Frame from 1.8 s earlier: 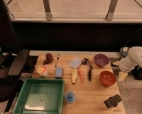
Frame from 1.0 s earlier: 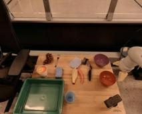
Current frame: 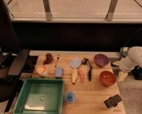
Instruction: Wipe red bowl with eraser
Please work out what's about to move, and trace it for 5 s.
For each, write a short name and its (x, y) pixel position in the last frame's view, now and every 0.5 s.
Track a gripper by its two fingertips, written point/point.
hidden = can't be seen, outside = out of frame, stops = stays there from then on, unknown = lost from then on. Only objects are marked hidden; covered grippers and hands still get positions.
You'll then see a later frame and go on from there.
black eraser: (113, 101) (113, 101) (113, 101) (113, 101) (113, 101) (113, 101) (113, 101) (113, 101) (113, 101) (113, 101) (116, 92)
robot's right gripper: (118, 81)/(113, 66) (118, 81)/(113, 66) (122, 84)/(115, 68) (125, 92)/(115, 75) (129, 98)/(117, 81) (131, 104)/(117, 87) (129, 106)/(115, 89) (127, 106)/(113, 90) (125, 107)/(111, 92) (119, 103)/(114, 97) (121, 92)/(120, 91)

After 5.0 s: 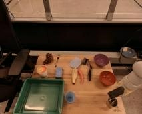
black eraser: (116, 92) (116, 78) (115, 75) (113, 74) (111, 74) (111, 76) (115, 77) (112, 74) (111, 74) (111, 75) (110, 72)
red bowl: (108, 78) (108, 78) (108, 78) (108, 78) (108, 78) (109, 78) (109, 76) stops
robot's right gripper: (121, 92)/(120, 91) (120, 79)/(119, 78) (119, 75)/(119, 74) (119, 74)/(118, 73) (116, 72)/(115, 71) (114, 75)/(114, 74) (120, 77)/(119, 77) (116, 73)/(115, 72) (113, 72)/(112, 71) (116, 75)/(115, 74) (115, 71)/(114, 70)

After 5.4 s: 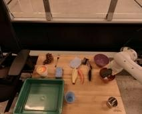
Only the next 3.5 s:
black eraser: (107, 73) (112, 76) (113, 73) (108, 74) (109, 76) (109, 75) (108, 73) (109, 77)
robot's right gripper: (111, 72)/(110, 71) (116, 75)/(115, 75) (118, 72)/(117, 72) (111, 71)/(110, 70) (112, 76)/(112, 75) (116, 73)/(115, 73) (111, 70)/(110, 70) (113, 76)/(112, 75)

